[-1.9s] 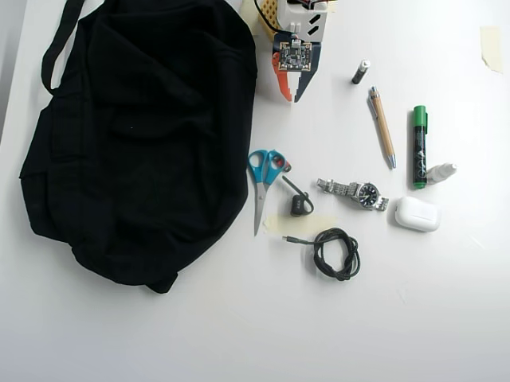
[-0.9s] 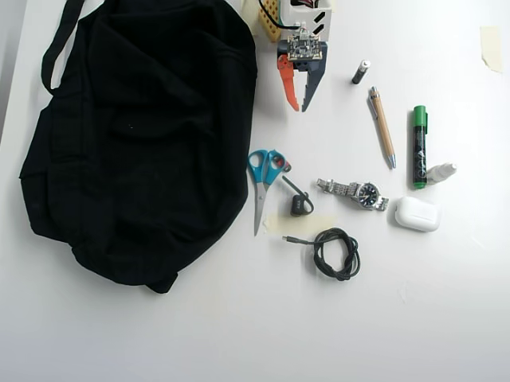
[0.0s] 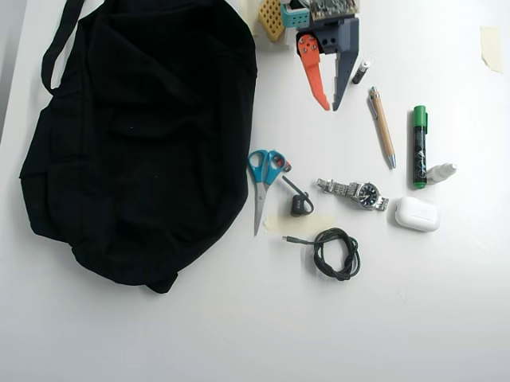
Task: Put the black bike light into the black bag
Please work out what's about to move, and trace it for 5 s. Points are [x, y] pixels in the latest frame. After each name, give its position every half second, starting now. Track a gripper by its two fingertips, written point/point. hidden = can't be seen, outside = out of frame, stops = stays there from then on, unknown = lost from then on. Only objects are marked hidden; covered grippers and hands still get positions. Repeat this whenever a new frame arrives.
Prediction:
orange and grey gripper: [328, 110]/[335, 111] [313, 174]/[320, 175] [276, 189]/[304, 187] [263, 190]/[304, 189] [271, 192]/[317, 191] [276, 195]/[321, 193] [272, 199]/[317, 197] [270, 203]/[314, 201] [267, 208]/[312, 204] [269, 210]/[308, 207] [282, 209]/[307, 205]

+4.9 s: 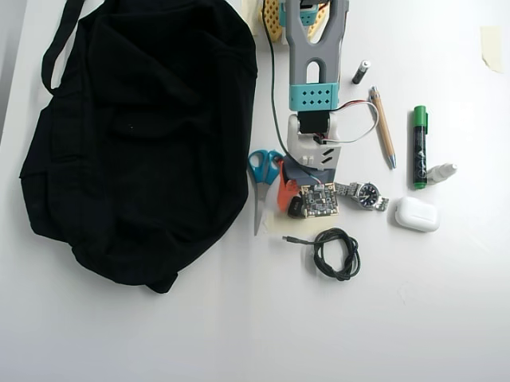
black bike light: [299, 203] [293, 193] [287, 182] [273, 171] [226, 157] [180, 142] [152, 134] stops
orange and grey gripper: [283, 212]/[308, 207] [277, 200]/[301, 196] [271, 188]/[294, 184] [258, 175]/[279, 173] [215, 156]/[234, 161] [172, 137]/[189, 150] [210, 102]/[223, 113] [306, 87]/[313, 89] [301, 120]/[307, 120] [291, 112]/[297, 113] [290, 103]/[296, 104]

